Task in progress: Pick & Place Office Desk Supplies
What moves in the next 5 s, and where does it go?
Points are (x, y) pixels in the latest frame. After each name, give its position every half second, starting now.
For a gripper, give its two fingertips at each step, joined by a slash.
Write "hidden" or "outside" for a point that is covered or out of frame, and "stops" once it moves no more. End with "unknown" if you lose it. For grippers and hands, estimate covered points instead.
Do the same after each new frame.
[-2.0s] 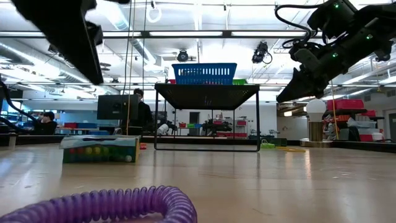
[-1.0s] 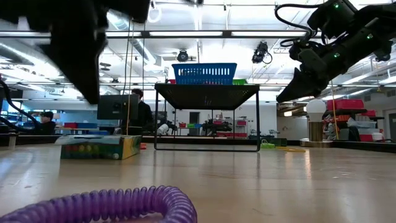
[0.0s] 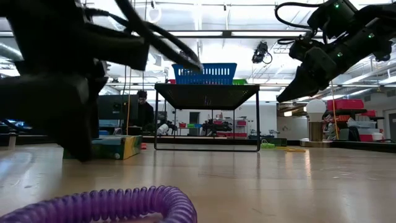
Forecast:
Crayola crayon box: (101, 147) (142, 110) (184, 73) (213, 46) (225, 33) (230, 20) (203, 3) (182, 0) stops
robot's left gripper: (94, 139)/(88, 160) (94, 138)/(94, 139) (132, 53)/(132, 53) (207, 19)/(207, 19) (227, 10)/(227, 10) (219, 5)/(220, 3) outside outside (179, 2)/outside outside outside
robot's right gripper: (278, 101)/(278, 101) (278, 101)/(278, 101) (285, 94)/(284, 95) (301, 34)/(283, 49) (262, 49)/(251, 62) (249, 41)/(245, 48) (222, 23)/(222, 30) (186, 19)/(188, 27) (185, 19)/(187, 27) (184, 14)/(186, 23) (184, 13)/(186, 22)

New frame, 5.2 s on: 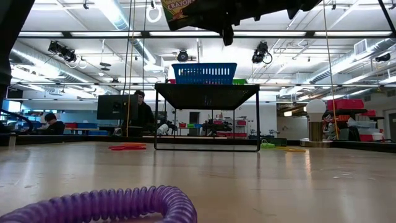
Crayola crayon box: (184, 0) (180, 5) (179, 27) (182, 54) (185, 66) (186, 71) (186, 71) hidden hidden hidden hidden
robot's left gripper: outside outside (175, 25)/(175, 22) (187, 50)/(186, 49) (188, 62)/(187, 62) (189, 68)/(189, 68) (190, 69)/(189, 68) (191, 69)/(190, 68) (182, 48)/(184, 46) (190, 26)/(190, 26) (187, 69)/(187, 69)
robot's right gripper: (184, 14)/(186, 23) (183, 14)/(185, 23) (188, 33)/(193, 46) (192, 43)/(192, 43) (192, 43)/(192, 43) (191, 41)/(192, 42) (191, 41)/(191, 42) (191, 41)/(191, 42) (195, 44)/(195, 45) (227, 38)/(227, 38) (233, 29)/(233, 30)

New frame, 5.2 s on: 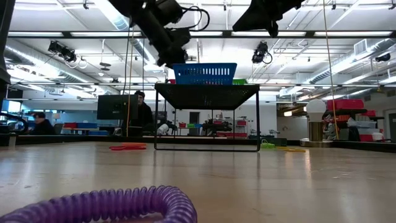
yellow rubber band: (291, 149) (291, 149) (291, 149) (291, 149) (291, 149) (291, 149) (291, 149) (291, 149) (290, 149) (289, 144) (274, 108)
robot's left gripper: (189, 76)/(189, 76) (186, 79)/(186, 79) (182, 73)/(182, 73) (175, 58)/(176, 57) (172, 61)/(172, 61) (161, 60)/(161, 60) (161, 61)/(161, 60) (160, 62)/(161, 61) (160, 62)/(160, 62) (160, 66)/(160, 66) (160, 66)/(160, 66)
robot's right gripper: (233, 30)/(233, 30) (233, 30)/(233, 30) (234, 30)/(234, 31) (261, 52)/(261, 52) (292, 88)/(292, 89) (289, 116)/(294, 119) (287, 132)/(304, 138) (287, 148)/(301, 151) (293, 151)/(294, 151) (293, 142)/(293, 142) (283, 89)/(283, 89)

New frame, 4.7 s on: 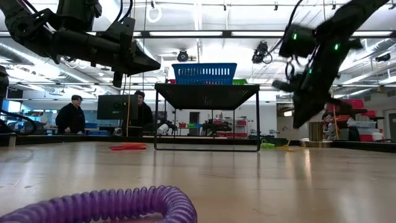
yellow rubber band: (289, 141) (264, 86) (239, 59) hidden hidden hidden hidden hidden hidden hidden hidden
purple spiral coil band: (99, 216) (99, 216) (99, 216) (99, 216) (99, 216) (99, 216) (99, 216) (99, 216) (99, 216) (116, 162) (145, 72)
robot's left gripper: (160, 66)/(160, 66) (160, 67)/(160, 66) (159, 68)/(159, 68) (159, 68)/(159, 68) (162, 63)/(162, 63) (165, 59)/(165, 59) (146, 51)/(146, 51) (113, 84)/(110, 59) (115, 154)/(118, 140) (112, 202)/(118, 204) (141, 138)/(142, 138)
robot's right gripper: (295, 131)/(296, 131) (269, 58)/(269, 58) (241, 32)/(241, 32) (225, 60)/(226, 60) (226, 58)/(236, 64) (261, 45)/(261, 45) (279, 37)/(279, 37) (281, 38)/(281, 39) (283, 41)/(283, 42) stops

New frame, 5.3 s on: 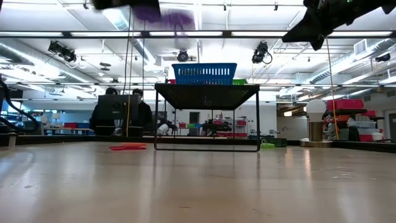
purple spiral coil band: (162, 19) (177, 36) (191, 54) hidden hidden hidden hidden hidden hidden hidden hidden
red rubber band: (127, 148) (127, 148) (127, 148) (127, 148) (127, 148) (127, 148) (127, 148) (127, 148) (127, 148) (127, 148) (128, 120)
robot's left gripper: (158, 28)/(159, 27) (188, 0)/outside (192, 45)/(193, 45) (191, 65)/(193, 64) (192, 66)/(196, 63) (161, 53)/(161, 53) (124, 99)/(124, 99) (118, 128)/(119, 127) (129, 139)/(131, 137) (131, 152)/(132, 151) (130, 117)/(130, 117)
robot's right gripper: (282, 40)/(282, 41) (281, 39)/(281, 39) (281, 41)/(281, 41) (282, 45)/(282, 45) (281, 43)/(281, 43) (282, 47)/(283, 47) (280, 54)/(280, 54) (277, 59)/(278, 59) stops

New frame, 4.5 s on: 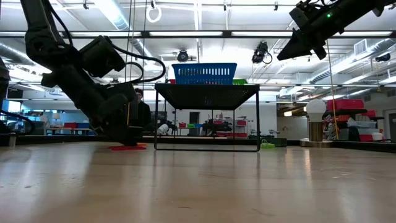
red rubber band: (127, 148) (128, 120) (148, 62) (167, 34) (176, 26) (182, 20) (180, 21) (185, 26) (210, 33) hidden hidden
robot's left gripper: (131, 152)/(132, 151) (130, 117)/(130, 117) (145, 52)/(145, 52) (166, 25)/(166, 25) (183, 14)/(183, 14) (183, 12)/(183, 12) (182, 13)/(182, 13) (175, 10)/(177, 5) (162, 34)/(163, 29) (161, 42)/(161, 42) (161, 42)/(161, 42)
robot's right gripper: (277, 59)/(277, 59) (277, 59)/(277, 59) (268, 42)/(268, 42) (247, 29)/(247, 30) (205, 10)/(207, 24) (189, 8)/(191, 25) (182, 7)/(183, 19) (187, 17)/(187, 18) (212, 32)/(212, 32) (224, 70)/(224, 71) (222, 76)/(225, 78)

